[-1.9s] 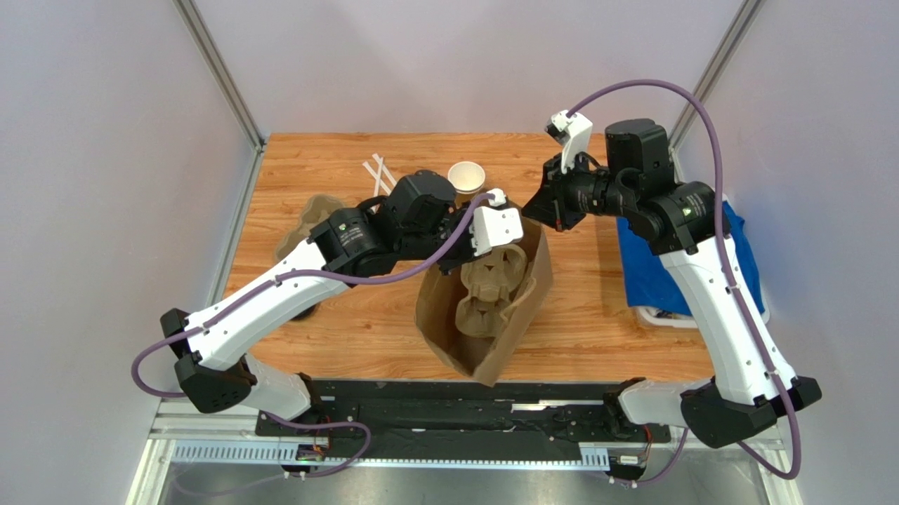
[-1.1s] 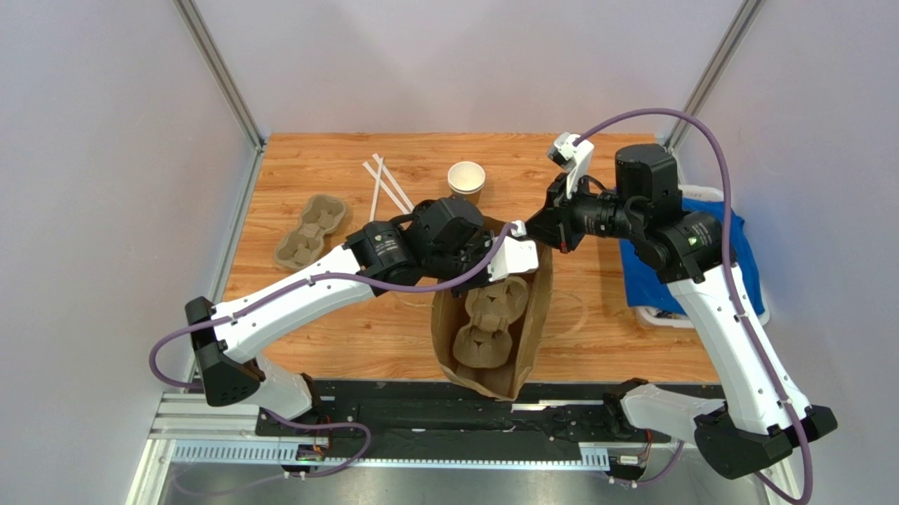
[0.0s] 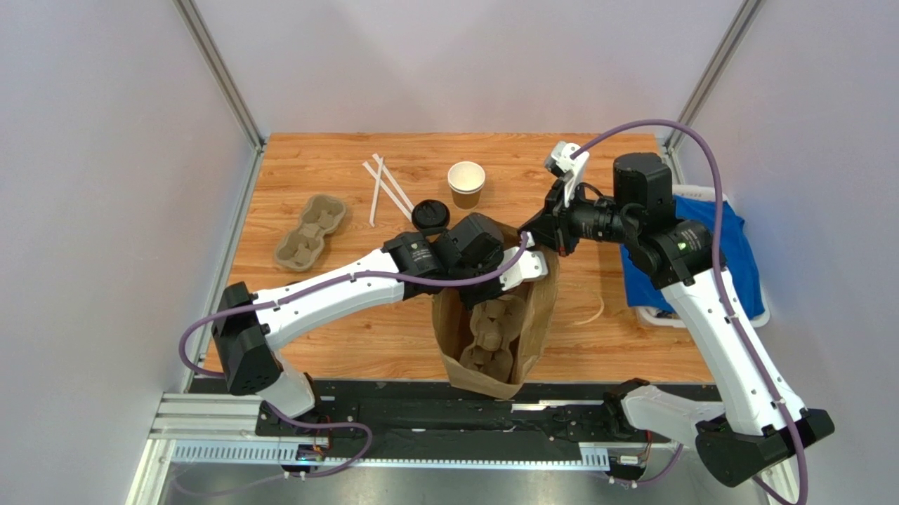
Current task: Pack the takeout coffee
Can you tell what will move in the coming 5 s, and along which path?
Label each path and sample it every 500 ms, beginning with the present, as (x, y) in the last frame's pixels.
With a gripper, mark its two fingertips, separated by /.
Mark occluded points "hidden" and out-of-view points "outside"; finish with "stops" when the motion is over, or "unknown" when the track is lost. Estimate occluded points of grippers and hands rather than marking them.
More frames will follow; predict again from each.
brown paper bag: (494, 306) (496, 306) (500, 304) (511, 297) (517, 296) stops
brown pulp cup carrier: (492, 338) (486, 334) (486, 330) (500, 322) (509, 320) stops
robot's left gripper: (495, 297)/(495, 297) (492, 278)/(496, 295) (489, 219)/(500, 267) (345, 89)/(386, 113) (387, 178)/(420, 189) (416, 197)/(445, 214) (416, 205)/(443, 223) stops
robot's right gripper: (518, 231)/(518, 231) (519, 229)/(519, 229) (525, 224)/(525, 224) (548, 218)/(548, 218) (561, 220)/(561, 220) (560, 225)/(560, 225) stops

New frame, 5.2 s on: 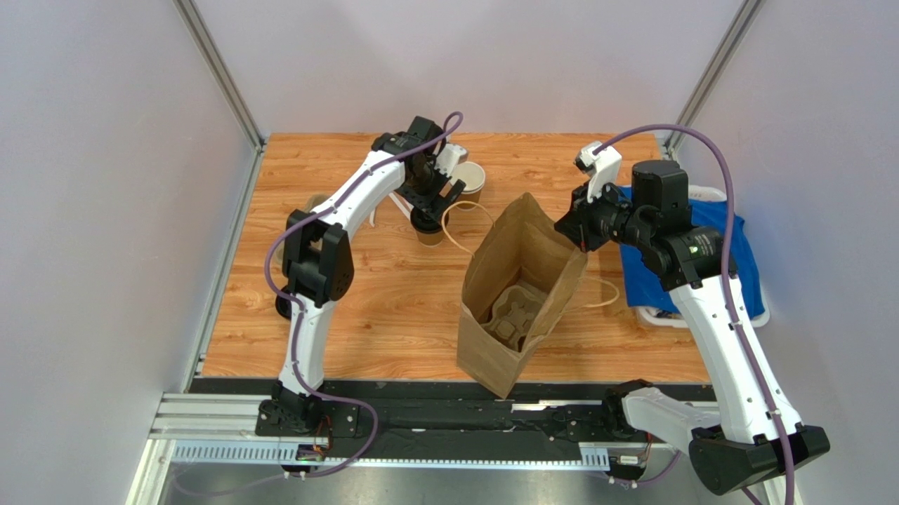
brown paper bag: (520, 295) (520, 295) (520, 295) (517, 295) (514, 297) (518, 296) (515, 299) (524, 302) (508, 293) (497, 288) (495, 287)
brown pulp cup carrier: (513, 318) (513, 318) (513, 318) (507, 319) (503, 321) (508, 319) (508, 320) (513, 323) (500, 307) hidden (497, 307)
coffee cup with black lid: (430, 222) (430, 222) (430, 222) (413, 215) (411, 184) (450, 191) (530, 268) hidden hidden hidden hidden
robot's left gripper: (418, 205)/(442, 222) (418, 206)/(443, 222) (418, 206)/(442, 222) (398, 193)/(424, 210) (368, 149)/(398, 173) (427, 163)/(444, 210) (519, 234)/(519, 282) (504, 270)/(503, 311) (497, 223)/(497, 266) (492, 246)/(489, 287) (473, 259)/(473, 299)
robot's right gripper: (556, 226)/(556, 226) (556, 226)/(556, 226) (555, 226)/(555, 226) (552, 225)/(552, 225) (548, 226)/(548, 226) (554, 229)/(554, 229) (552, 226)/(552, 226) (568, 252)/(568, 252) (563, 268)/(587, 260) (541, 213)/(564, 192) (511, 227)/(522, 209)

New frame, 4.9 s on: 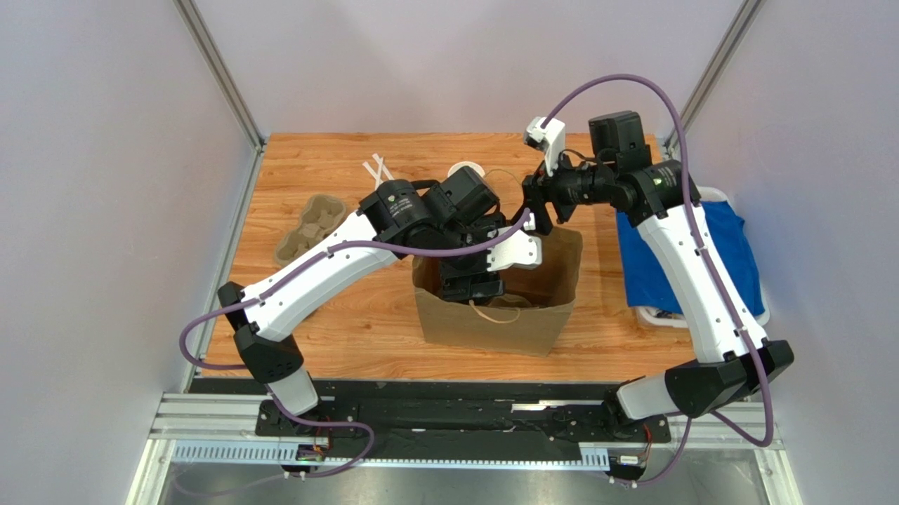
brown paper bag: (496, 288) (489, 285) (488, 300) (485, 309) (479, 312) (475, 309) (473, 312) (468, 310) (468, 312) (469, 317) (468, 320)
brown pulp cup carrier: (499, 306) (490, 310) (486, 312) (485, 315) (480, 317) hidden hidden hidden hidden hidden hidden
robot's left gripper: (476, 258)/(475, 298) (458, 269)/(459, 311) (449, 293)/(447, 334) (446, 299)/(444, 339) (441, 291)/(443, 330) (439, 288)/(442, 326) (439, 281)/(445, 318) (431, 286)/(435, 322) (429, 277)/(434, 312) (430, 273)/(433, 308) (429, 280)/(431, 316)
robot's right gripper: (513, 221)/(527, 200) (509, 229)/(509, 229) (509, 246)/(509, 246) (508, 246)/(508, 246) (503, 247)/(503, 247) (498, 248)/(498, 248) (492, 260)/(492, 260) (487, 267)/(487, 267) (486, 272)/(486, 272) (484, 278)/(484, 278) (481, 281)/(481, 281)

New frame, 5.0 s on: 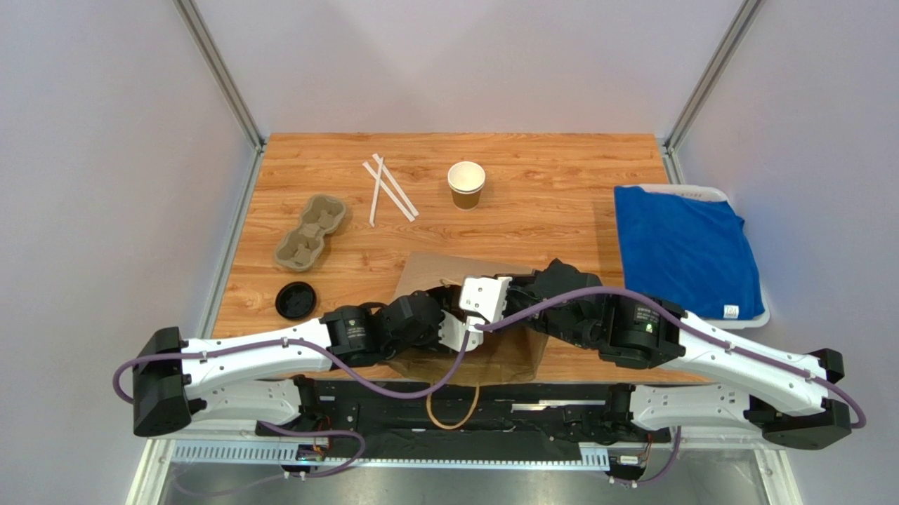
brown paper bag: (468, 320) (466, 323) (466, 317) (467, 319) (468, 322) (465, 319) (472, 285) (476, 264) (477, 256) stops
robot's left gripper: (429, 280)/(431, 316) (428, 286)/(428, 322) (432, 281)/(432, 317) (433, 281)/(432, 317) (432, 284)/(432, 320) (435, 283)/(434, 320) (437, 274)/(436, 310) (442, 267)/(441, 301) (445, 264)/(443, 297) (445, 260)/(444, 292) (444, 253)/(444, 289)
robot's right gripper: (481, 281)/(481, 281) (481, 282)/(481, 282) (481, 284)/(481, 284) (478, 287)/(478, 287) (476, 293)/(476, 293) (476, 278)/(476, 278) (481, 247)/(481, 247) (485, 222)/(485, 222) (487, 212)/(487, 212) stops

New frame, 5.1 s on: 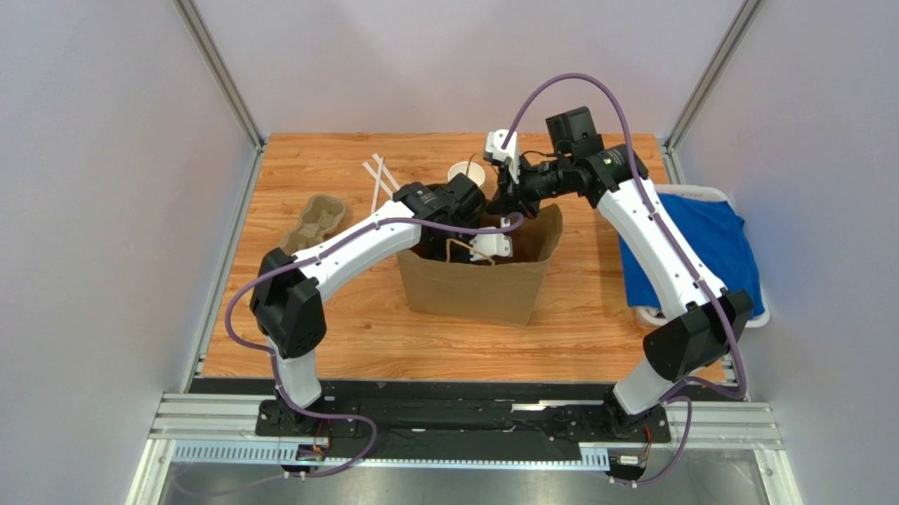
white wrapped straw: (377, 192) (377, 192) (377, 192) (377, 192) (377, 192) (377, 192) (377, 192) (377, 192) (375, 189) (368, 124) (386, 79)
robot's left gripper: (445, 250)/(446, 286) (446, 246)/(447, 284) (447, 233)/(449, 273) (433, 204)/(441, 246) (365, 117)/(400, 146) (346, 180)/(369, 186) (359, 182)/(376, 187) (365, 191)/(381, 197) (373, 199)/(375, 199) (362, 147)/(362, 147) (390, 95)/(390, 95)
robot's right gripper: (489, 210)/(489, 210) (488, 208)/(488, 208) (487, 206)/(487, 206) (489, 209)/(489, 209) (492, 210)/(492, 209) (495, 203)/(501, 183) (496, 184)/(514, 146) (500, 162)/(528, 125) (507, 145)/(541, 109) (502, 112)/(542, 77) (462, 72)/(495, 41)

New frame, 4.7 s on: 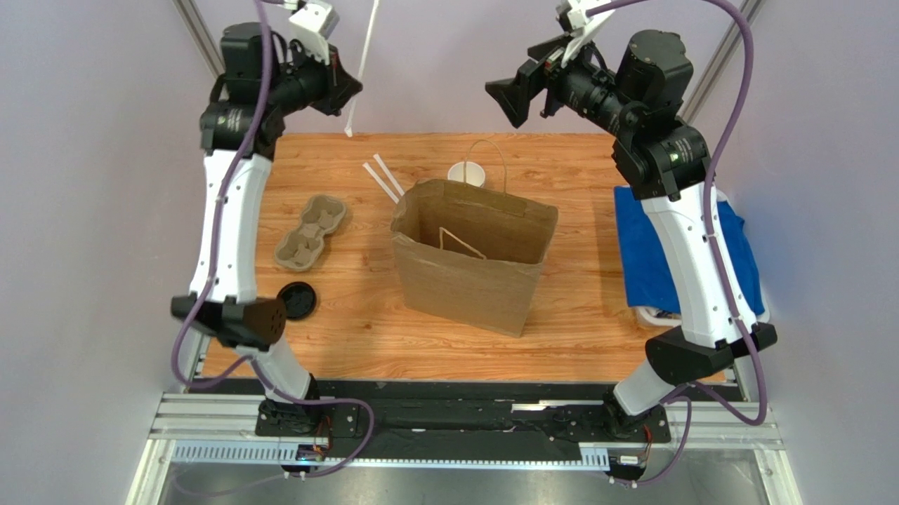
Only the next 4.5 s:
white wrapped straw: (362, 65) (409, 93) (428, 99) (441, 100) (474, 148) (487, 212) hidden hidden hidden hidden
robot's left gripper: (362, 85)/(362, 85) (413, 116)/(413, 116) (430, 123)/(430, 123) (440, 127)/(440, 133) (373, 122)/(388, 134) (367, 131)/(383, 144) (362, 146)/(385, 160) (336, 134)/(369, 146) (320, 199)/(356, 209) (312, 250)/(348, 260)
robot's right gripper: (490, 83)/(530, 50) (438, 71)/(464, 41) (428, 59)/(448, 38) (432, 53)/(432, 53) (463, 108)/(463, 108) (459, 197)/(459, 197) (457, 235)/(464, 200) (468, 171)/(495, 133) (579, 194)/(622, 184) (589, 244)/(632, 236)

